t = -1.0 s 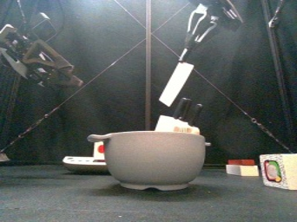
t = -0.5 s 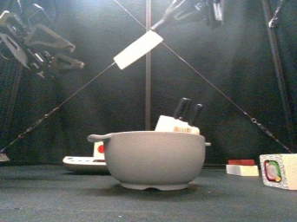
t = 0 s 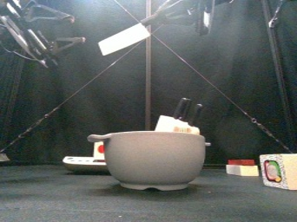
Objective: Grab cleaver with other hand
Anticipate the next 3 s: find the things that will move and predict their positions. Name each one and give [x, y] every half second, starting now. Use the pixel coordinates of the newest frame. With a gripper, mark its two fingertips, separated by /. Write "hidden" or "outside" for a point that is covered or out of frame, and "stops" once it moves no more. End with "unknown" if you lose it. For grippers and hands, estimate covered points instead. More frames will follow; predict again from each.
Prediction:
white cleaver with black handle: [130, 36] [125, 28] [120, 27] [116, 28] [114, 27] [113, 25] [113, 25]
left gripper: [73, 19]/[84, 40] [78, 26]/[86, 44] [85, 25]/[92, 44] [87, 25]/[90, 44] [89, 29]/[90, 39] [90, 31]/[90, 35] [90, 30]/[90, 32]
right gripper: [152, 18]/[155, 20] [148, 9]/[151, 13] [143, 6]/[146, 11] [138, 8]/[141, 12] [137, 8]/[140, 11] stops

